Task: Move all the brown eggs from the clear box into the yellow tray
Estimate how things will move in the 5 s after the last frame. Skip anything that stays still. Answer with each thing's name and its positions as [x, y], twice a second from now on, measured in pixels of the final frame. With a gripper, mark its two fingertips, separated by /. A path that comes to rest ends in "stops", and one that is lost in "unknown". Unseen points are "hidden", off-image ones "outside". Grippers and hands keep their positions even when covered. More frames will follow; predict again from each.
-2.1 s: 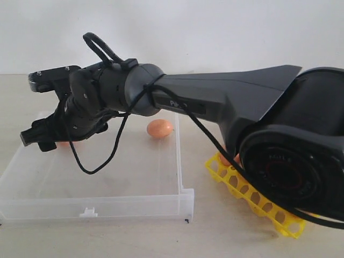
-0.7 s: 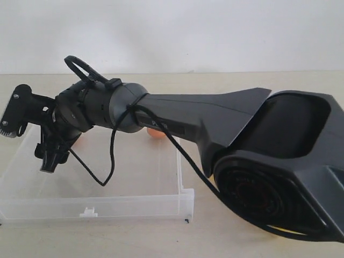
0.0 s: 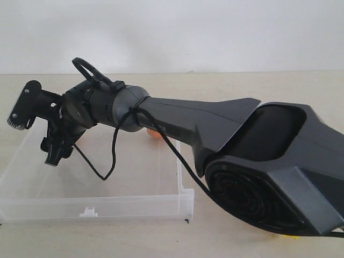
brown egg: [71, 135] [71, 135] [71, 135] [71, 135] [71, 135] hidden hidden [70, 101] hidden hidden [295, 96]
robot's right gripper: [53, 147]/[68, 115] [53, 146]/[67, 116] [55, 134]/[62, 123] [41, 128]/[57, 103] [52, 143]/[66, 118] [57, 144]/[70, 119] [59, 140]/[70, 121] [59, 128]/[77, 114] [51, 99]/[75, 87] [112, 93]/[136, 85] [293, 106]/[324, 101]

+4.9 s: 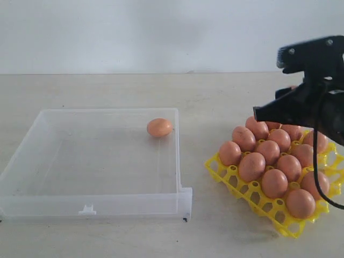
brown egg: [295, 96] hidden hidden hidden hidden hidden hidden hidden [327, 166] stops
robot's right gripper: [276, 95]/[306, 89] [336, 132]/outside [334, 152]/outside [320, 158]/outside [314, 157]/outside [313, 158]/[343, 155] [313, 158]/[343, 155] [309, 157]/outside [319, 139]/outside [266, 98]/[301, 92] [171, 68]/[191, 64]

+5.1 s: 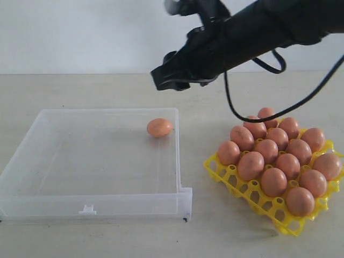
robot's right gripper: [157, 82]/[177, 75] [126, 82]/[145, 68] [152, 128]/[158, 107] [139, 136]/[144, 114] [149, 151]/[152, 122] [148, 144]/[151, 114] [156, 143]/[157, 114] [154, 143]/[155, 119] [154, 137]/[162, 118] [117, 65]/[140, 54] [270, 85]/[301, 81]

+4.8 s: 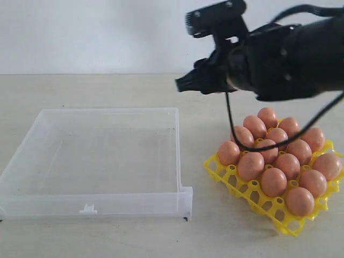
robot's right gripper: [196, 75]/[221, 67] [323, 100]/outside outside [331, 125]/outside [336, 132]/outside [334, 143]/outside [330, 136]/outside [330, 134]/outside [330, 134]/outside [325, 142]/outside [324, 138]/outside

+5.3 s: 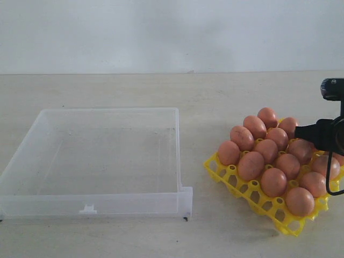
robot's right gripper: [327, 135]/outside [339, 89]/outside outside outside outside outside outside outside outside outside outside

